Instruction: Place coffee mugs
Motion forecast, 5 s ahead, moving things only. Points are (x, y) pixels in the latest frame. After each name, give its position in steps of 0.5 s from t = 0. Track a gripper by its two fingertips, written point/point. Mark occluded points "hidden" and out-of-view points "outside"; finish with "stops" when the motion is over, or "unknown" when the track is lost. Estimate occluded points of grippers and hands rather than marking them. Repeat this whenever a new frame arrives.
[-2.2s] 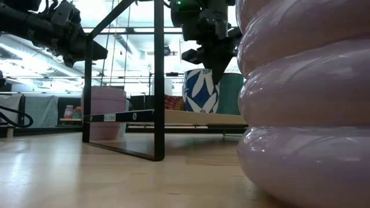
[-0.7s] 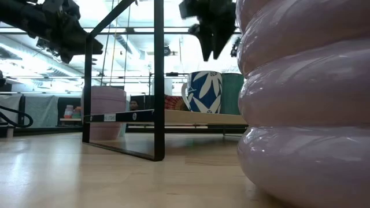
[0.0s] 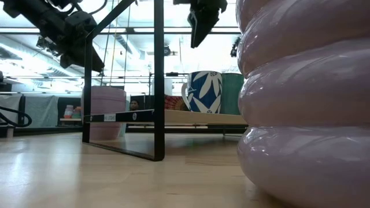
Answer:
light blue mug: (114, 118) (114, 118) (114, 118) (114, 118) (116, 111) (139, 94) (162, 82) (166, 90) (172, 90) stops
robot's left gripper: (103, 70)/(105, 66) (111, 75)/(114, 72) (123, 91)/(126, 88) (118, 106)/(121, 105) (119, 109)/(119, 109) (153, 73)/(154, 72) (173, 74)/(174, 73) (177, 86)/(178, 86) (183, 85)/(187, 83) (182, 71)/(189, 65) (180, 48)/(183, 44)
robot's right gripper: (196, 43)/(194, 44) (197, 30)/(195, 32) (207, 32)/(205, 33) (208, 31)/(206, 34) (209, 32)/(207, 34) (225, 24)/(223, 27) (243, 8)/(240, 12) (246, 12)/(241, 16) (254, 11)/(247, 17) outside/(270, 8) outside/(331, 3)

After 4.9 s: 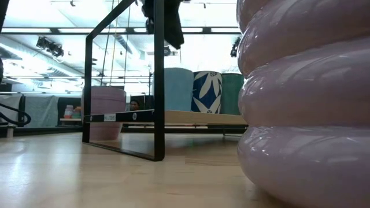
teal and brown glazed mug: hidden hidden hidden hidden hidden (261, 70) (244, 72) (243, 77) (242, 84) (239, 86) (239, 86)
robot's left gripper: (180, 50)/(183, 45) (173, 46)/(175, 42) (160, 38)/(162, 34) (147, 27)/(148, 21) (146, 13)/(147, 6) (148, 9)/(149, 1) (147, 11)/(148, 3) (145, 13)/(146, 6) (144, 15)/(145, 7) stops
robot's right gripper: outside/(311, 1) outside outside outside (346, 37)/(337, 39) (256, 50)/(255, 51) (238, 59)/(237, 60) (236, 71)/(235, 72) (236, 74)/(234, 75) (239, 57)/(236, 60) (286, 29)/(279, 34)

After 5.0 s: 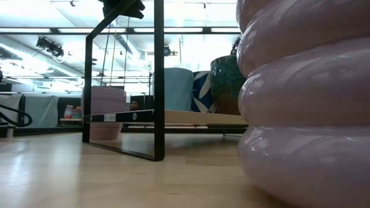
yellow faceted mug: hidden hidden hidden hidden hidden hidden (230, 32) (212, 61) (213, 71) (214, 77) (209, 80)
robot's left gripper: (144, 16)/(145, 9) (143, 16)/(145, 9) (143, 16)/(145, 9) (143, 16)/(145, 9) (144, 16)/(145, 8) (142, 13)/(143, 3) (139, 18)/(139, 8) (135, 22)/(136, 13) (135, 22)/(136, 13) stops
robot's right gripper: (286, 29)/(279, 34) outside outside outside outside (307, 8)/(303, 8) (226, 15)/(224, 16) (207, 51)/(205, 52) (209, 57)/(208, 58) (210, 67)/(209, 68) (203, 51)/(201, 53)

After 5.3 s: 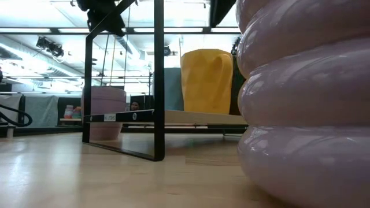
purple ridged mug: (104, 113) (104, 113) (104, 113) (112, 102) (121, 90) (129, 79) (130, 80) (130, 81) (135, 80) stops
robot's left gripper: (125, 35)/(125, 27) (122, 70)/(126, 64) (119, 86)/(124, 83) (115, 98)/(119, 97) (124, 98)/(124, 98) (142, 60)/(142, 59) (140, 59)/(140, 59) (144, 65)/(146, 64) (146, 61)/(154, 53) (162, 22)/(165, 10) (173, 5)/outside
robot's right gripper: (217, 19)/(213, 23) outside/(261, 5) (272, 3)/(267, 8) (274, 0)/(268, 5) (287, 1)/(280, 6) outside outside outside outside outside outside

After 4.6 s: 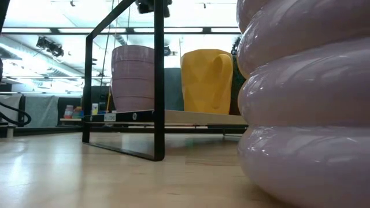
pink bubble mug: (341, 87) (341, 87) (341, 87) (333, 84) (289, 67) (243, 58) (209, 61) (182, 64) stops
robot's left gripper: (167, 19)/(169, 8) outside outside outside outside outside outside outside outside outside outside
robot's right gripper: outside outside outside outside outside (279, 7)/(280, 15) (219, 25)/(224, 30) (210, 38)/(220, 47) (209, 27)/(223, 43) (218, 30)/(232, 39) (224, 61)/(237, 66)

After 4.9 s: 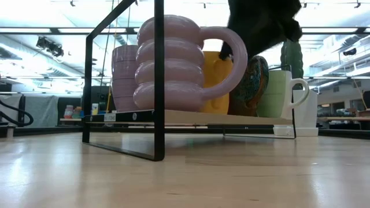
robot's left gripper: outside outside outside outside (100, 24)/(95, 15) (87, 31)/(80, 21) (83, 33)/(75, 20) stops
robot's right gripper: (221, 54)/(234, 61) (231, 65)/(243, 68) outside outside/(269, 1) (293, 10)/(288, 19) (296, 24)/(292, 33) stops

